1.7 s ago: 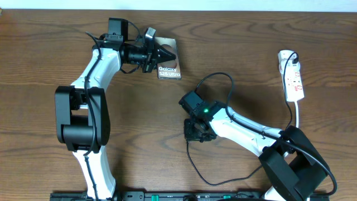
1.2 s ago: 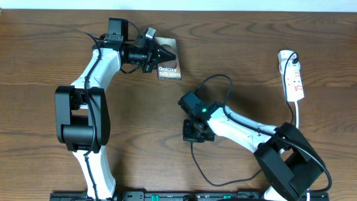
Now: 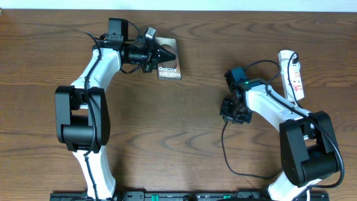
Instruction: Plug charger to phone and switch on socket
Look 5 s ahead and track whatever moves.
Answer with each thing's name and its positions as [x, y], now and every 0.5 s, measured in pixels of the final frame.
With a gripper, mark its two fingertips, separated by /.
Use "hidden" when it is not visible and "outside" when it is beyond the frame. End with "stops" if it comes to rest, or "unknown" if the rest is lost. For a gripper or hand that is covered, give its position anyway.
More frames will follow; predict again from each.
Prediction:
Galaxy smartphone: [168, 59] [168, 59] [167, 58] [166, 53] [178, 37] [186, 34] [192, 38] [198, 42] [205, 47] [208, 49] [211, 50]
black charging cable: [267, 178] [267, 178] [267, 177] [268, 171] [265, 159] [263, 153] [261, 152] [261, 151] stops
robot's left gripper: [174, 58]/[175, 57] [174, 58]/[175, 57] [174, 58]/[175, 58] [173, 53]/[174, 53] [185, 33]/[186, 33] [197, 32]/[198, 32] [212, 44]/[212, 44] [208, 46]/[209, 45] [213, 47]/[213, 47] [220, 52]/[220, 51] [221, 51]/[221, 51]
robot's right gripper: [226, 118]/[231, 120] [226, 117]/[228, 118] [227, 116]/[227, 116] [223, 102]/[223, 102] [216, 94]/[216, 94] [211, 103]/[211, 103] [212, 107]/[212, 107] [212, 101]/[212, 101] [214, 110]/[214, 110] [218, 100]/[218, 100] [215, 101]/[215, 101]

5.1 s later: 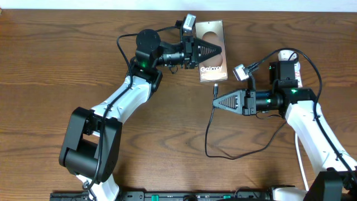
robot's right gripper: [214, 102]/[214, 102] [214, 102]/[214, 102] [214, 102]/[214, 102] [212, 103]/[212, 103] [212, 103]/[212, 103] [212, 101]/[212, 101] [211, 101]/[211, 101] [211, 98]/[211, 98] [211, 98]/[211, 98] [208, 100]/[208, 100] [205, 102]/[205, 102]

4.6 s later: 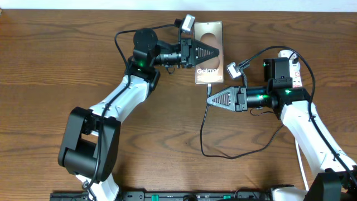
Galaxy smartphone: [209, 53] [208, 54] [208, 54] [205, 52] [205, 52] [205, 52] [205, 52] [204, 52] [203, 50] [175, 43] [160, 46]
black charging cable: [257, 151] [256, 151] [256, 151] [256, 151] [256, 151] [256, 151] [255, 151] [254, 152] [251, 155] stops
robot's left gripper: [219, 54]/[219, 53] [218, 55]/[218, 55] [218, 56]/[218, 55] [215, 53]/[215, 53] [215, 53]/[215, 53] [215, 53]/[215, 53] [215, 53]/[215, 53] [215, 54]/[215, 53] [214, 52]/[214, 52] [177, 42]/[177, 42] [167, 44]/[167, 43]
robot's right gripper: [208, 100]/[208, 100] [205, 102]/[205, 102] [205, 101]/[205, 101] [205, 100]/[205, 100] [205, 100]/[205, 100] [205, 99]/[205, 99] [207, 98]/[207, 98] [207, 98]/[207, 98] [207, 97]/[207, 97] [197, 97]/[204, 97] [181, 100]/[192, 99]

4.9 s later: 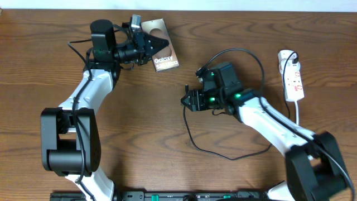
Galaxy smartphone: [160, 45] [161, 49] [161, 49] [163, 50] [182, 56] [204, 64] [208, 68] [194, 61] [178, 59] [166, 58] [162, 59]
black charging cable: [250, 155] [250, 155] [249, 156] [253, 158] [257, 157] [256, 152] [251, 150] [253, 152] [257, 158] [258, 161] [264, 169]
robot's left gripper: [168, 43]/[168, 42] [169, 46]/[169, 46] [169, 47]/[169, 46] [169, 47]/[169, 47] [190, 53]/[191, 53] [218, 67]/[218, 67] [218, 72]/[219, 72] [205, 56]/[205, 55] [180, 57]/[180, 57] [171, 55]/[171, 54] [165, 57]/[166, 56]
robot's right gripper: [183, 100]/[193, 99] [182, 101]/[191, 102] [180, 101]/[182, 102] [191, 103]/[191, 103] [200, 103]/[200, 103] [202, 93]/[202, 93] [197, 92]/[197, 92] [204, 97]/[204, 97] [244, 122]/[244, 122] [225, 104]/[239, 106] [201, 112]/[218, 114]

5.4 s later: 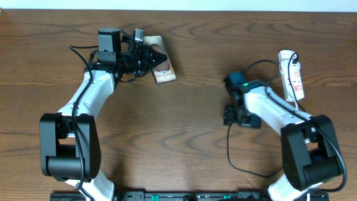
Galaxy smartphone: [159, 60] [159, 60] [160, 61] [165, 63] [178, 67] [190, 71] [201, 79] [212, 86] [215, 90] [212, 87] [194, 68]
black charging cable: [270, 175] [270, 175] [270, 175] [270, 171] [269, 159] [268, 149] [265, 148] [261, 147] [259, 148] stops
robot's left gripper: [165, 57]/[166, 56] [165, 58]/[166, 58] [165, 59]/[165, 59] [166, 59]/[166, 59] [176, 60]/[176, 60] [198, 72]/[198, 72] [214, 85]/[214, 85] [225, 94]/[225, 94] [224, 93]/[225, 93] [223, 94]/[223, 94] [196, 60]/[196, 60]
robot's right gripper: [230, 123]/[251, 125] [223, 116]/[245, 123] [231, 117]/[241, 121] [236, 117]/[236, 117] [238, 89]/[238, 89] [229, 78]/[229, 78] [223, 78]/[223, 78] [218, 81]/[218, 81] [215, 81]/[215, 80] [212, 80]/[212, 80] [214, 95]/[214, 95]

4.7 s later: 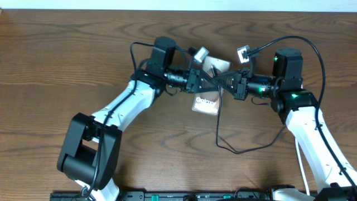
Galaxy smartphone: [211, 85] [182, 57] [187, 44] [199, 52] [201, 53] [203, 54] stops
robot's left gripper: [219, 87]/[219, 87] [189, 53]/[189, 53] [194, 40]/[194, 40] [208, 50]/[209, 50] [211, 53]/[211, 52] stops
robot's right gripper: [214, 80]/[214, 80] [213, 101]/[213, 101] [211, 101]/[211, 101] [209, 99]/[209, 99] [209, 98]/[209, 98] [209, 97]/[209, 97] [210, 97]/[210, 97] [210, 96]/[210, 96] [205, 98]/[205, 98] stops

